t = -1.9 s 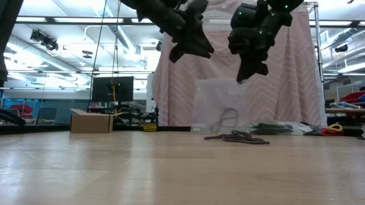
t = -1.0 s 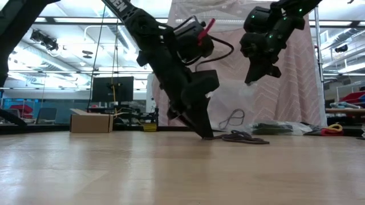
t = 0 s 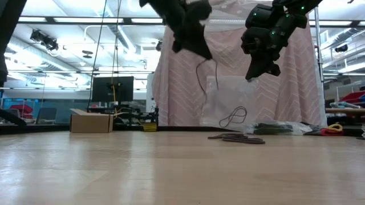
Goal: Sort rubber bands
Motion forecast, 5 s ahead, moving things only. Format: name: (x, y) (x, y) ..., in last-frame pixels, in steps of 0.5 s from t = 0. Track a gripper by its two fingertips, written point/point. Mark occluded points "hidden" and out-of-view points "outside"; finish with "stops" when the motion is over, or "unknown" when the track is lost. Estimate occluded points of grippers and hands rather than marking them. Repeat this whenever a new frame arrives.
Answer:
clear plastic zip bag: (230, 104) (227, 101) (224, 98) (221, 95) (221, 95) (221, 96) (223, 97) (223, 97) (221, 95) (221, 95) (224, 100)
dark rubber band: (234, 117) (231, 115) (229, 113) (226, 112) (226, 112) (227, 112) (229, 113) (229, 113) (227, 111) (227, 111) (229, 114)
dark rubber band: (207, 81) (211, 69) (215, 56) (219, 44) (221, 41) (222, 40) (222, 41) (221, 41) (218, 44) (219, 50) (224, 71)
robot's left gripper: (211, 60)/(211, 60) (217, 23)/(217, 23) (218, 18)/(218, 18) (218, 18)/(218, 18) (221, 14)/(221, 14) (221, 13)/(221, 13) (220, 12)/(220, 12) (217, 18)/(217, 18) (216, 21)/(216, 21) (220, 24)/(220, 24) (218, 31)/(218, 30)
robot's right gripper: (247, 80)/(247, 80) (246, 78)/(246, 78) (245, 71)/(245, 71) (245, 71)/(245, 71) (245, 71)/(245, 71) (245, 72)/(245, 72) (247, 73)/(247, 73) (247, 72)/(247, 72) (247, 70)/(247, 70) (246, 70)/(246, 70) (246, 77)/(246, 77)

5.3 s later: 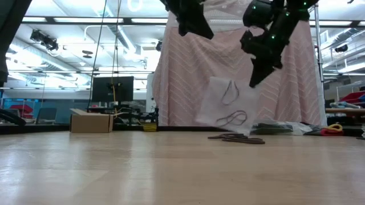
clear plastic zip bag: (229, 106) (236, 107) (239, 108) (241, 108) (241, 109) (240, 108) (240, 108) (240, 108) (240, 108) (239, 108) (233, 105)
dark rubber band: (232, 118) (238, 121) (243, 123) (247, 125) (250, 126) (250, 126) (249, 126) (249, 126) (249, 126) (249, 126) (241, 124)
dark rubber band: (230, 93) (232, 93) (234, 101) (236, 111) (236, 117) (233, 118) (232, 118) (232, 118) (232, 118) (232, 118) (225, 117)
dark rubber band: (231, 137) (231, 137) (231, 137) (231, 137) (231, 137) (231, 137) (232, 137) (232, 137) (233, 137) (229, 136) (212, 73)
dark rubber band: (244, 141) (244, 141) (244, 141) (244, 141) (244, 141) (244, 141) (244, 141) (244, 141) (244, 141) (244, 141) (220, 128)
robot's left gripper: (212, 37)/(213, 36) (206, 48)/(207, 47) (204, 81)/(205, 79) (217, 76)/(218, 74) (215, 118)/(218, 114) (206, 143)/(209, 143) (213, 125)/(213, 124) (209, 136)/(215, 133) (209, 144)/(216, 143) (206, 131)/(207, 131) (210, 50)/(210, 50)
robot's right gripper: (251, 86)/(251, 86) (257, 86)/(257, 86) (246, 75)/(246, 75) (255, 84)/(255, 84) (258, 85)/(258, 85) (258, 85)/(258, 85) (256, 84)/(256, 84) (256, 84)/(256, 85) (257, 85)/(257, 85) (256, 84)/(256, 84) (251, 81)/(251, 81)

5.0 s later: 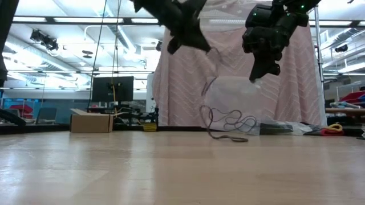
clear plastic zip bag: (233, 105) (228, 103) (227, 102) (225, 100) stops
dark rubber band: (241, 124) (236, 123) (235, 122) (232, 121) stops
dark rubber band: (225, 117) (221, 114) (220, 114) (219, 112) (218, 112) (218, 112) (218, 115) stops
dark rubber band: (212, 73) (227, 40) (224, 39) (223, 42) (222, 45) (220, 46) (225, 44) (221, 50) (223, 42) (222, 46) (220, 54)
dark rubber band: (220, 128) (204, 140) stops
robot's left gripper: (210, 50)/(210, 50) (217, 17)/(218, 17) (217, 17)/(217, 17) (217, 17)/(217, 17) (219, 25)/(219, 25) (219, 24)/(219, 24) (222, 19)/(222, 19) (218, 26)/(218, 26) (220, 19)/(220, 19) (220, 20)/(220, 20) (215, 32)/(215, 32)
robot's right gripper: (251, 81)/(251, 81) (248, 78)/(248, 78) (248, 77)/(248, 77) (245, 74)/(245, 74) stops

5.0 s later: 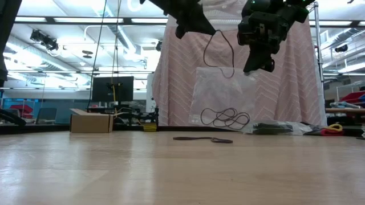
clear plastic zip bag: (223, 100) (223, 100) (223, 100) (228, 103) (231, 107) (232, 108) (232, 108) (230, 107) (229, 99) (220, 100) (217, 101)
dark rubber band: (232, 121) (232, 121) (232, 120) (236, 122) (242, 127) (244, 127) (245, 127) (243, 127) (239, 119) (228, 123) (225, 124)
dark rubber band: (218, 116) (218, 116) (218, 116) (222, 118) (228, 124) (230, 125) (230, 126) (228, 125) (226, 114) (215, 117) (213, 118)
dark rubber band: (220, 54) (223, 48) (225, 66) (228, 85) (229, 91) (229, 92) (228, 91) (227, 90) (227, 79) (220, 81) (218, 83)
robot's left gripper: (215, 32)/(215, 32) (222, 26)/(222, 26) (223, 44)/(223, 44) (222, 42)/(224, 38) (206, 59)/(208, 56) (211, 59)/(214, 54) (212, 78)/(217, 70) (219, 81)/(220, 77) (224, 67)/(224, 67) (216, 71)/(216, 71) (215, 72)/(217, 67)
robot's right gripper: (245, 74)/(245, 74) (245, 74)/(245, 74) (244, 73)/(244, 73) (244, 74)/(244, 74) (257, 89)/(257, 89) (252, 84)/(252, 85) (251, 84)/(251, 84) (250, 83)/(250, 83) (250, 83)/(250, 83) (245, 80)/(245, 80) (242, 76)/(242, 76)

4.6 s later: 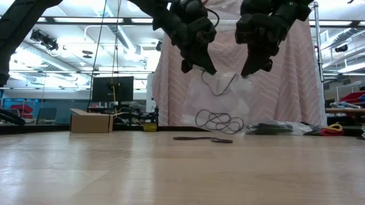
clear plastic zip bag: (217, 101) (217, 101) (217, 100) (218, 100) (217, 96) (216, 94) (218, 94) (220, 100) (218, 99) (212, 96) (210, 94)
dark rubber band: (225, 125) (225, 124) (225, 124) (225, 124) (221, 122) (218, 119) (217, 118) (217, 123) (217, 123) (214, 118) (211, 117)
dark rubber band: (213, 118) (213, 118) (214, 118) (214, 117) (210, 114) (207, 112) (209, 111) (209, 117) (208, 117) (206, 113) (203, 111)
dark rubber band: (218, 83) (218, 83) (218, 83) (221, 84) (221, 82) (222, 79) (225, 75) (224, 70) (221, 78) (218, 83) (217, 75)
robot's left gripper: (214, 73)/(215, 72) (215, 73)/(217, 67) (212, 72)/(214, 66) (214, 71)/(215, 70) (221, 54)/(221, 54) (216, 62)/(217, 61) (222, 54)/(222, 53) (220, 49)/(220, 48) (211, 62)/(211, 62) (215, 66)/(215, 66) (216, 61)/(217, 59)
robot's right gripper: (243, 77)/(243, 77) (242, 76)/(242, 76) (242, 75)/(242, 75) (242, 75)/(242, 75) (243, 79)/(243, 79) (244, 80)/(244, 80) (243, 81)/(243, 81) (243, 81)/(243, 81) (243, 81)/(243, 81) (234, 74)/(234, 74) (234, 74)/(234, 74)

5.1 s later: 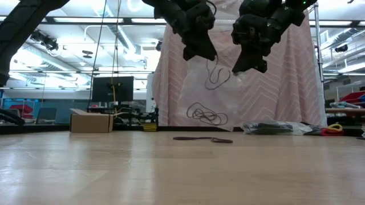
clear plastic zip bag: (209, 94) (210, 96) (213, 98) (214, 100) (214, 100) (213, 100) (213, 99) stops
dark rubber band: (217, 73) (205, 109) (210, 111) (211, 113) (210, 113) stops
dark rubber band: (204, 140) (204, 140) (204, 140) (204, 140) (198, 129) (192, 119) (192, 102) (200, 74) (207, 46) (211, 38) (211, 43)
robot's left gripper: (215, 59)/(216, 55) (208, 65)/(210, 59) (194, 76)/(195, 72) (178, 125)/(180, 123) (177, 146)/(180, 145) (175, 138)/(175, 138) (192, 57)/(192, 57) (204, 14)/(204, 14) (206, 9)/(206, 9) (208, 10)/(208, 10) (212, 16)/(212, 16)

